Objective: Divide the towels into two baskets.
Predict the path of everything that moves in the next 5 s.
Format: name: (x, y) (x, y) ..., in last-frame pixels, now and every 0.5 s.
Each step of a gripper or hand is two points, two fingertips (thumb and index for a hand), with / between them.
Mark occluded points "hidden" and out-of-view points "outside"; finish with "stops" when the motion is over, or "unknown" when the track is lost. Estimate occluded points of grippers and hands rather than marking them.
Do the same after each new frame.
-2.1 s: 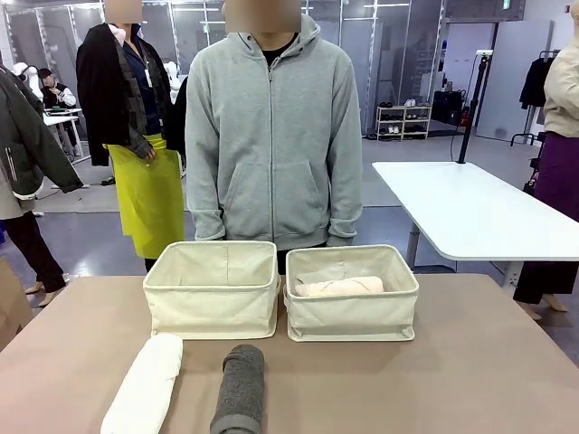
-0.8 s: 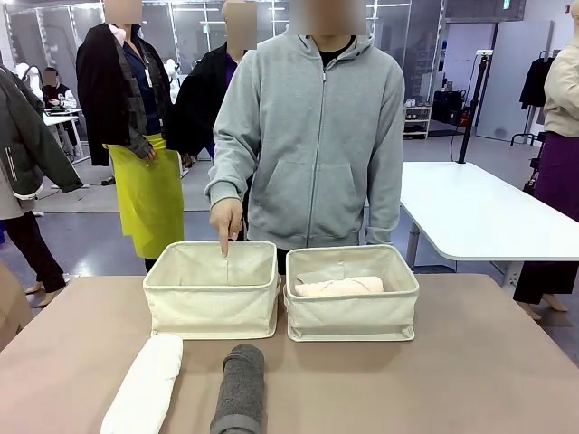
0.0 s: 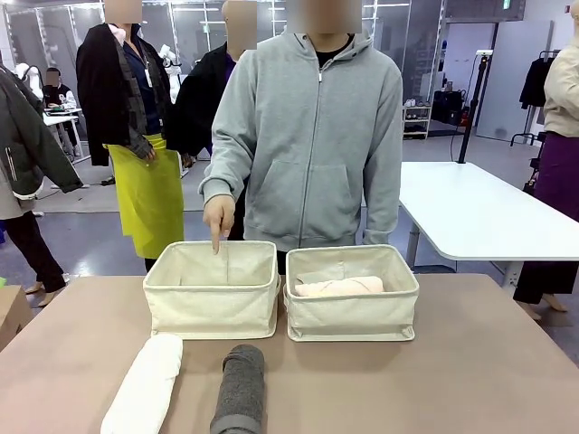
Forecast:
white rolled towel: (143, 391) (143, 391) (143, 391) (143, 391) (143, 391) (143, 391) (143, 391) (143, 391) (143, 391) (143, 390) (140, 378)
human hand on the left: (224, 231)/(215, 253) (213, 229)/(206, 252) (209, 229)/(201, 252) (205, 228)/(198, 250) (204, 227)/(197, 249) (208, 229)/(201, 251) (211, 230)/(204, 253) (212, 232)/(206, 255) stops
robot's left gripper: outside (58, 306)/(33, 307) (115, 328)/(86, 317) (114, 325)/(84, 315) (120, 320)/(91, 308) (143, 330)/(116, 312) (150, 353)/(109, 346) (165, 381)/(121, 379) (175, 379)/(132, 380) (168, 384)/(146, 385) (162, 374)/(151, 374)

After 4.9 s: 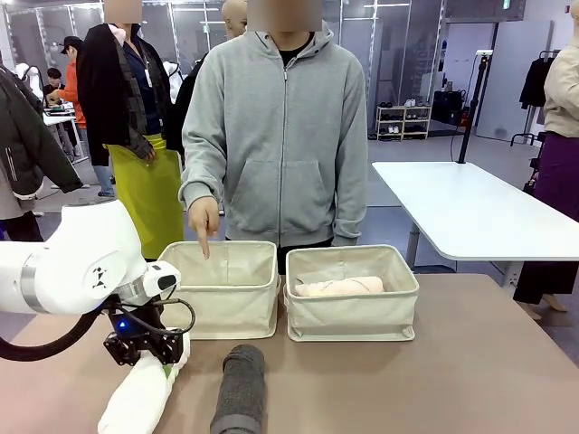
white rolled towel: (145, 386) (119, 345) (121, 330) (129, 320) (198, 267) (228, 232) (225, 237) (217, 249) (221, 263) (228, 278) (230, 281)
robot's left gripper: (160, 378)/(155, 378) (149, 340)/(135, 332) (148, 329)/(150, 311) (151, 331)/(155, 313) (217, 278)/(220, 263) (247, 235)/(249, 222) (235, 247)/(238, 237) (228, 257)/(232, 245) (223, 264)/(228, 245) (222, 263)/(228, 240) (223, 264)/(230, 240)

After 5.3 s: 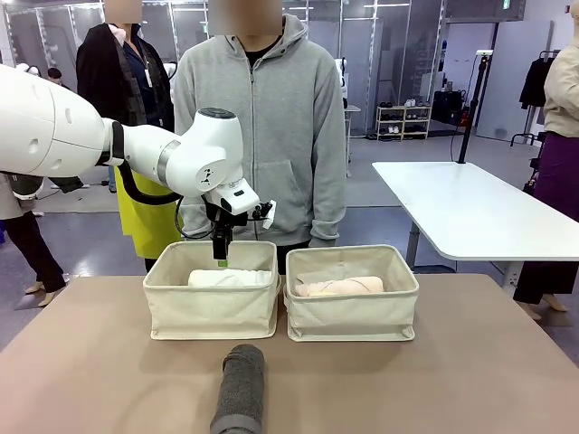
human hand on the left: outside outside outside outside outside outside outside outside (241, 255)/(232, 269) (240, 242)/(231, 260) (239, 230)/(231, 252)
robot's left gripper: (223, 264)/(230, 240) (223, 264)/(230, 241) (176, 237)/(184, 221) (124, 270)/(124, 263) (12, 280)/(34, 293) outside/(16, 296) outside outside stops

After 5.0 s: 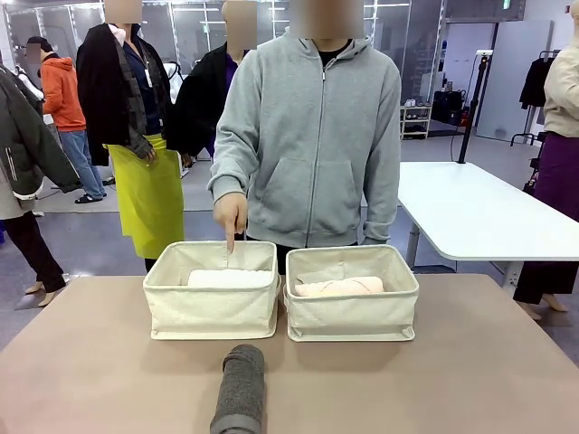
human hand on the left: (239, 230)/(231, 252) (239, 228)/(231, 252) (234, 227)/(228, 250) (227, 228)/(220, 252) (220, 229)/(214, 253) (219, 231)/(214, 255) stops
robot's left gripper: outside outside outside (11, 305)/(5, 329) (90, 324)/(56, 341) (171, 334)/(131, 344) (175, 336)/(135, 347) (192, 349)/(149, 355) (221, 364)/(173, 369) (251, 376)/(198, 392) (256, 378)/(206, 392)

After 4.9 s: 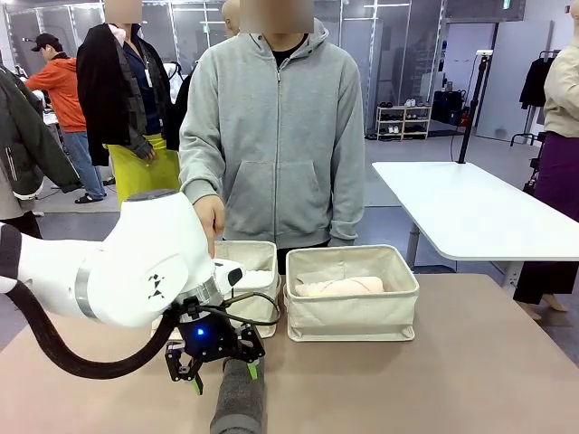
dark gray rolled towel: (239, 396) (242, 396) (243, 396) (237, 392) (220, 376) (203, 349) (190, 319) (191, 277) (192, 244) (204, 265) (210, 276)
human hand on the left: (218, 233)/(213, 258) (218, 234)/(213, 259) (217, 235)/(212, 259) (217, 236)/(212, 259) outside outside outside outside (223, 215)/(220, 234) outside outside
robot's left gripper: (254, 375)/(204, 390) (263, 387)/(217, 399) (263, 395)/(235, 399) (262, 394)/(238, 396) (235, 359)/(211, 351) (207, 331)/(197, 310) (206, 330)/(196, 309) (195, 280)/(197, 262) (195, 253)/(202, 239) (206, 272)/(212, 259) (216, 277)/(223, 260)

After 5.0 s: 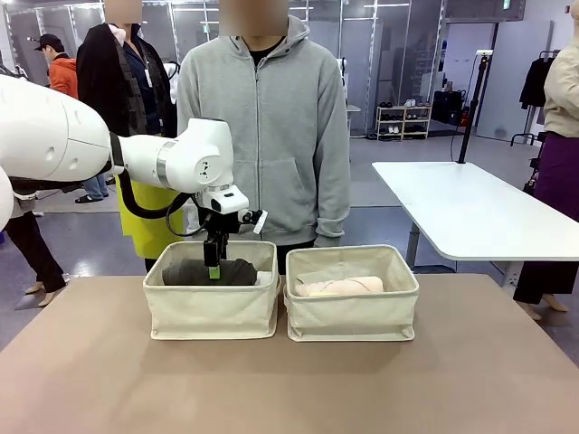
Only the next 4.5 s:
robot's left gripper: (216, 277)/(223, 260) (218, 271)/(226, 252) (218, 274)/(226, 256) (218, 274)/(226, 255) (211, 243)/(217, 233) (112, 236)/(132, 243) (18, 281)/(38, 297) outside outside outside

